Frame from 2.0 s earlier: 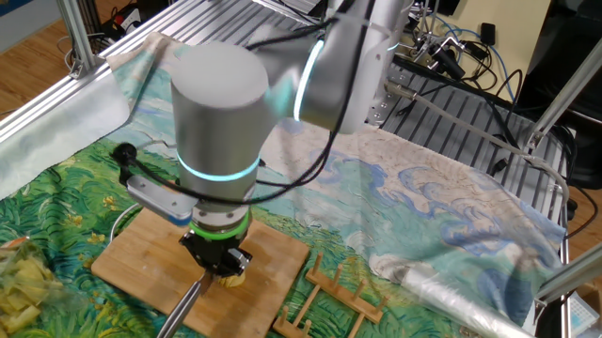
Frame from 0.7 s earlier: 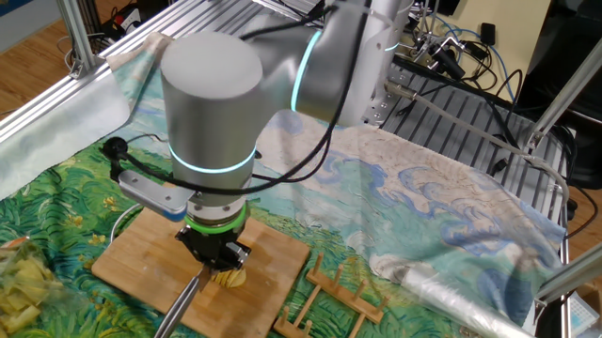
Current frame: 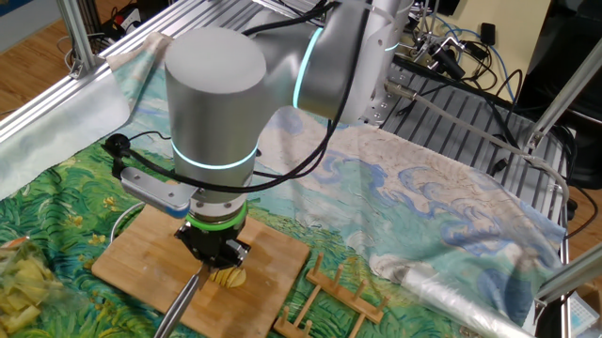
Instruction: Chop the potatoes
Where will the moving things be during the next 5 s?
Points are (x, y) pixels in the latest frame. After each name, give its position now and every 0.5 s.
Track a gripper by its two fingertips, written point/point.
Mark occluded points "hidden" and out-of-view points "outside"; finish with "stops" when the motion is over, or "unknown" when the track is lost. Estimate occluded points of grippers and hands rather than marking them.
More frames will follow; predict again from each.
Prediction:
steel kitchen knife: (205, 265) (204, 269) (206, 272) (207, 272) (206, 271) (207, 271) (209, 270) (208, 270) (208, 269) (207, 269) (206, 278)

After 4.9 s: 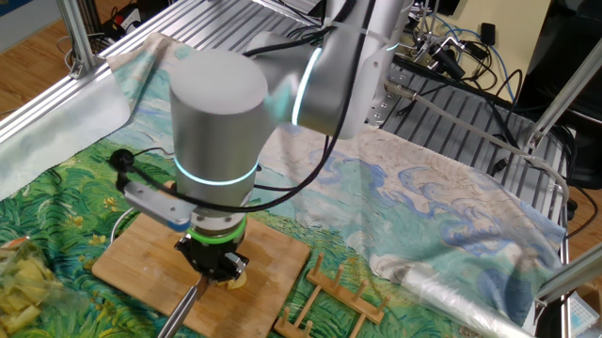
steel kitchen knife: (206, 278) (206, 276) (204, 270) (206, 267) (205, 268) (205, 270) (207, 268) (206, 269) (203, 265) (200, 262) (200, 261)
gripper: (214, 280)/(213, 280) (212, 278)/(212, 278) (214, 274)/(213, 274) (215, 273)/(215, 273) (216, 274)/(215, 274) (216, 276)/(216, 276) (218, 276)/(218, 276) (217, 275)/(216, 275) (215, 268)/(214, 268) stops

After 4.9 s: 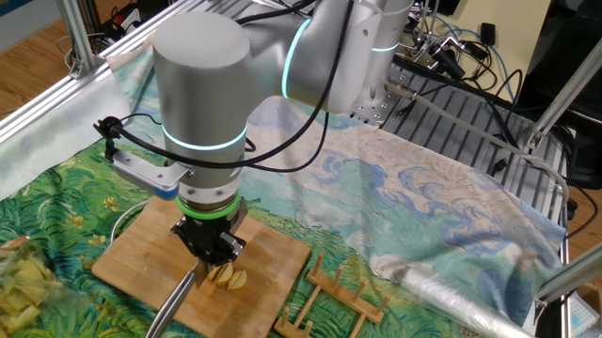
steel kitchen knife: (200, 261) (199, 262) (203, 269) (203, 269) (204, 270) (206, 270) (210, 270) (208, 269) (204, 274) (201, 271) (199, 265)
gripper: (212, 267)/(211, 267) (211, 267)/(211, 267) (214, 274)/(214, 274) (214, 274)/(214, 274) (216, 275)/(215, 275) (217, 277)/(216, 276) (216, 275)/(216, 274) (217, 276)/(216, 275) (213, 280)/(212, 280) (210, 274)/(209, 273) (209, 269)/(208, 269)

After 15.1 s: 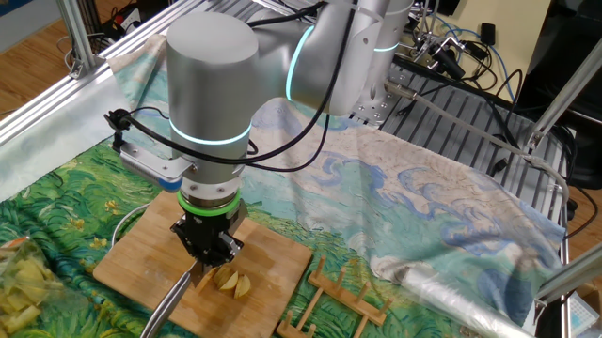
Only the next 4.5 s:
steel kitchen knife: (198, 261) (196, 261) (196, 262) (197, 262) (198, 262) (199, 262) (197, 269) (198, 270) (196, 277) (199, 271)
gripper: (207, 269)/(207, 268) (207, 268)/(206, 268) (207, 269)/(207, 269) (208, 269)/(207, 269) (208, 269)/(207, 268) (207, 272)/(206, 272) (206, 278)/(205, 278) (206, 280)/(206, 279) (205, 282)/(205, 282) (210, 279)/(209, 279)

